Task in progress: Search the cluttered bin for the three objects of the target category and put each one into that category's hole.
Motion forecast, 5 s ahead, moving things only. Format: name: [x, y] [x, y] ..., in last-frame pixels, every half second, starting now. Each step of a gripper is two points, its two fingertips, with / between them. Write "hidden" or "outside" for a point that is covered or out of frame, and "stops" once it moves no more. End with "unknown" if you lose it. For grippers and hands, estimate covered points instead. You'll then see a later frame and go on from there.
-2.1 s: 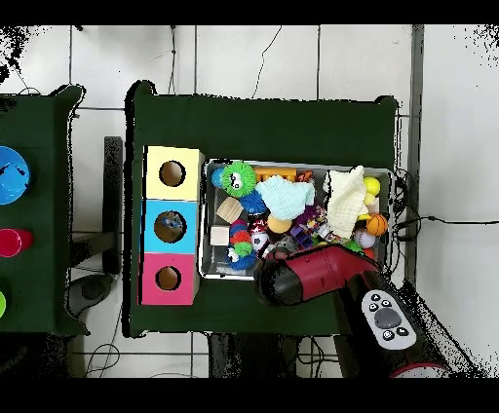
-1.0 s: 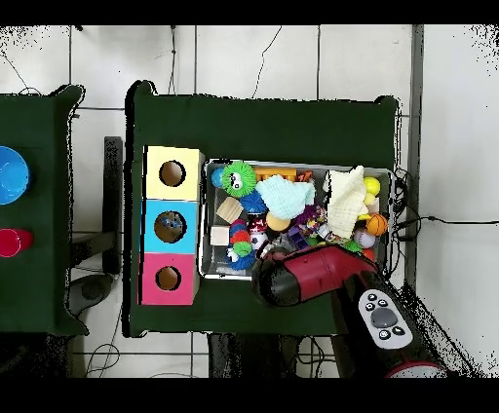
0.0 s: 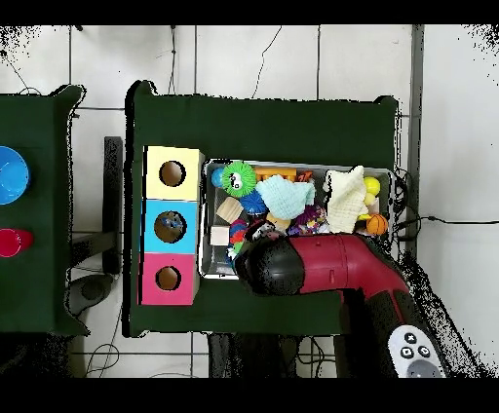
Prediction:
crumpled blue and silver wrapper: hidden hidden hidden hidden hidden hidden [140, 211] [153, 204] [147, 209] [124, 237] [110, 275]
gripper: [272, 236]/[273, 236] [233, 235]/[234, 235] [198, 229]/[198, 229] [184, 226]/[184, 226] [176, 225]/[176, 225] [170, 221]/[170, 221] [165, 204]/[165, 204] [171, 203]/[171, 203] [161, 217]/[161, 217] [136, 261]/[136, 261] [133, 278]/[133, 278]

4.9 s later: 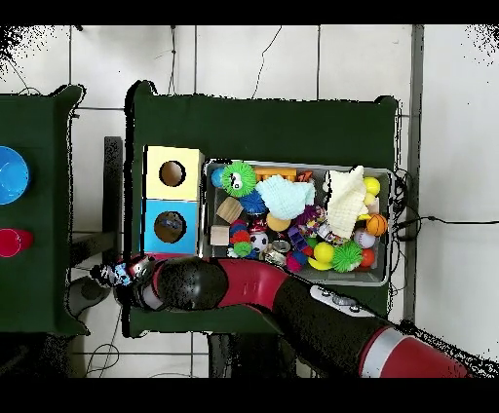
crumpled blue and silver wrapper: [111, 274] [108, 278] [107, 272] [114, 257] [122, 242] [129, 238] [151, 237] [162, 237] [161, 234] [162, 233] [160, 230]
gripper: [134, 276]/[134, 276] [132, 280]/[132, 280] [130, 275]/[130, 275] [138, 255]/[138, 255] [146, 242]/[146, 242] [154, 240]/[154, 240] [168, 239]/[168, 239] [173, 238]/[173, 238] [175, 235]/[175, 235] [175, 235]/[175, 235] [173, 230]/[173, 230]

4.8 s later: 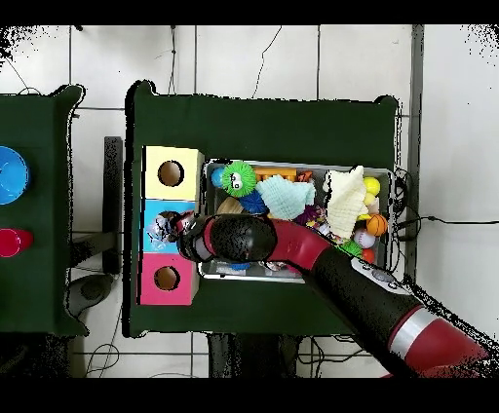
crumpled blue and silver wrapper: [161, 231] [159, 228] [159, 228] [161, 228] [171, 228] stops
gripper: [174, 232]/[174, 232] [172, 225]/[172, 225] [172, 224]/[172, 224] [173, 222]/[173, 222] [178, 215]/[178, 215] [181, 208]/[181, 208] [187, 207]/[187, 207] [204, 222]/[204, 222] [233, 194]/[233, 194] [260, 137]/[260, 137] [279, 146]/[279, 146]

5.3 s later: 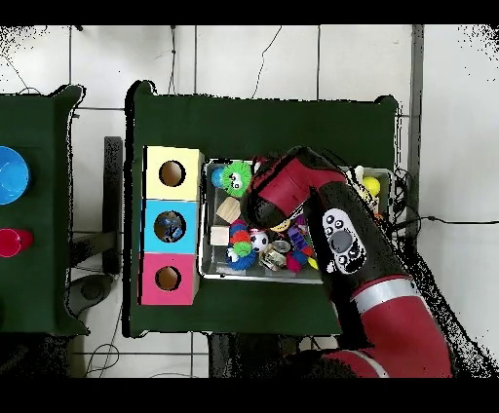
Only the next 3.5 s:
gripper: [279, 153]/[279, 153] [310, 154]/[310, 154] [325, 144]/[325, 144] [325, 141]/[325, 141] [335, 146]/[335, 146] [355, 148]/[355, 148] stops

